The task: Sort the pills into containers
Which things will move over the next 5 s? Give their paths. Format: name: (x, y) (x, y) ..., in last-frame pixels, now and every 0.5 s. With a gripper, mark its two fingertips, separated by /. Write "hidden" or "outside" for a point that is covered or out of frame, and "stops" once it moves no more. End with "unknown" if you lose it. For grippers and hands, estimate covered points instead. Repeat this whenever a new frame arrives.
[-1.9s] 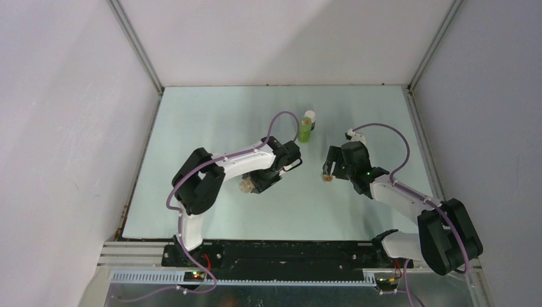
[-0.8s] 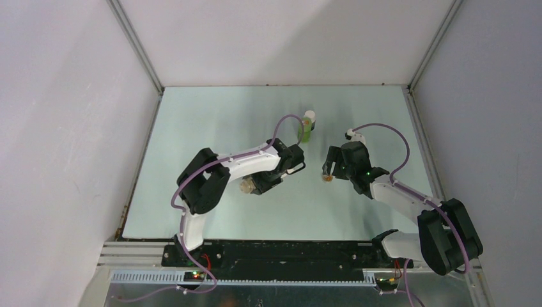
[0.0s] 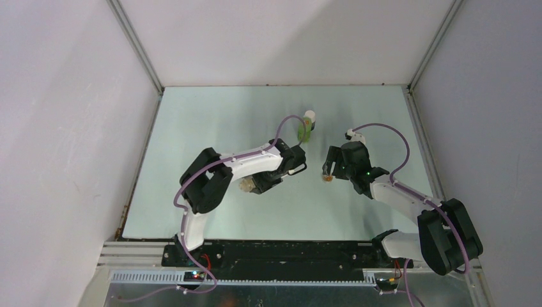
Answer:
clear pill bottle: (249, 183) (248, 183) (249, 179) (252, 161) (256, 139) (264, 141) (279, 152) (284, 153) stops
orange bottle cap: (327, 177) (327, 177) (327, 177) (327, 177) (327, 177) (327, 177) hidden (327, 177) (327, 176) hidden (315, 155)
robot's left gripper: (245, 179)/(251, 190) (246, 178)/(251, 189) (243, 177)/(250, 188) (248, 158)/(258, 167) (245, 143)/(259, 148) (268, 141)/(278, 150) (282, 150)/(290, 160) (286, 150)/(293, 160) (288, 152)/(295, 162) (286, 157)/(294, 167) (283, 144)/(292, 155)
robot's right gripper: (325, 166)/(342, 169) (324, 166)/(342, 170) (324, 167)/(341, 170) (325, 170)/(343, 173) (324, 171)/(342, 173) (318, 174)/(337, 175) (323, 178)/(335, 178) (323, 177)/(335, 177) (323, 174)/(332, 174) (320, 160)/(329, 160) (315, 156)/(322, 154)

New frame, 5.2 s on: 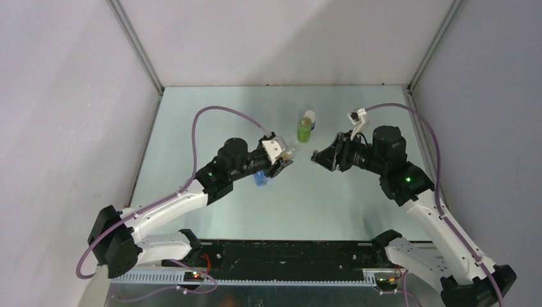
clear pill bottle: (288, 153) (293, 161) (291, 166) (291, 167) (291, 167) (291, 166) (291, 165) (294, 168) stops
orange bottle cap: (315, 155) (309, 152) (302, 158) (301, 161) hidden hidden hidden (304, 162) (303, 168) stops
robot's left gripper: (286, 147)/(292, 160) (290, 156)/(294, 170) (291, 160)/(294, 174) (292, 162)/(295, 176) (292, 163)/(295, 177) (290, 162)/(293, 176) (294, 158)/(298, 172) (297, 164)/(299, 178) (297, 167)/(299, 181) (294, 162)/(296, 176) (297, 167)/(299, 181)
robot's right gripper: (313, 157)/(320, 154) (308, 153)/(315, 152) (301, 161)/(308, 159) (299, 163)/(306, 160) (298, 164)/(305, 161) (295, 163)/(301, 161) (291, 163)/(307, 156) (300, 171)/(314, 156) (300, 167)/(306, 161) (298, 156)/(308, 156) (303, 147)/(323, 147)

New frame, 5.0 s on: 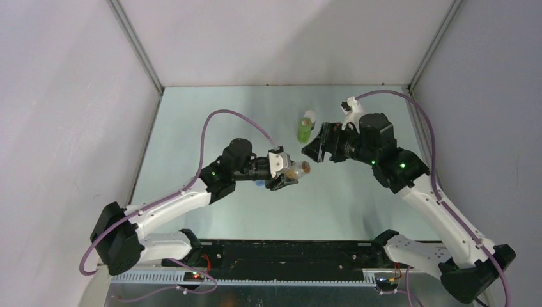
robot's right gripper: (303, 150)/(322, 147) (300, 164)/(312, 157) (297, 165)/(305, 161) (297, 158)/(304, 158) (301, 148)/(319, 151) (302, 167)/(316, 155) (299, 171)/(309, 162) (296, 161)/(305, 160) (298, 153)/(316, 150) (300, 172)/(313, 161) (296, 162)/(309, 158)

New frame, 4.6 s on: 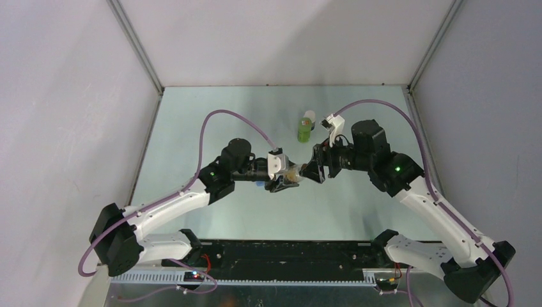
robot's right gripper: (300, 172)/(311, 162) (298, 155)/(312, 154) (303, 155)/(320, 150) (298, 174)/(309, 163) (295, 166)/(303, 164) (293, 156)/(311, 156) (301, 181)/(314, 166) (301, 182)/(311, 169) (302, 184)/(307, 178) (294, 171)/(302, 169) (294, 164)/(313, 158)

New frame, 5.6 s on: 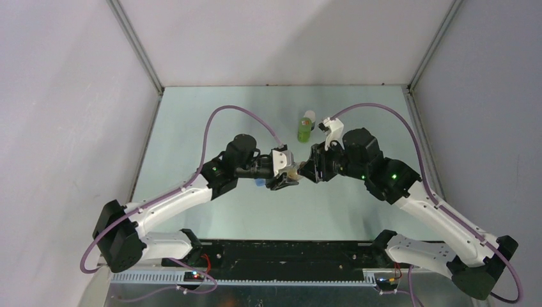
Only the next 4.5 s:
clear pill bottle: (293, 172) (293, 167) (293, 167) (298, 168) (324, 170) (336, 176) (336, 175) (336, 175) hidden hidden
orange bottle cap: (302, 166) (302, 161) hidden hidden hidden hidden hidden (339, 168) hidden hidden
robot's left gripper: (298, 168)/(299, 182) (297, 163)/(299, 176) (297, 162)/(300, 176) (296, 157)/(300, 179) (266, 137)/(285, 157) (241, 127)/(266, 136) (238, 129)/(263, 134) (229, 140)/(252, 139) (227, 157)/(246, 151) (230, 165)/(246, 156)
robot's right gripper: (300, 169)/(307, 165) (300, 161)/(309, 161) (294, 159)/(311, 158) (287, 165)/(298, 164) (322, 159)/(335, 160) (331, 173)/(344, 175) (328, 171)/(349, 173) (314, 159)/(333, 161) (275, 171)/(291, 173) (266, 171)/(275, 172)

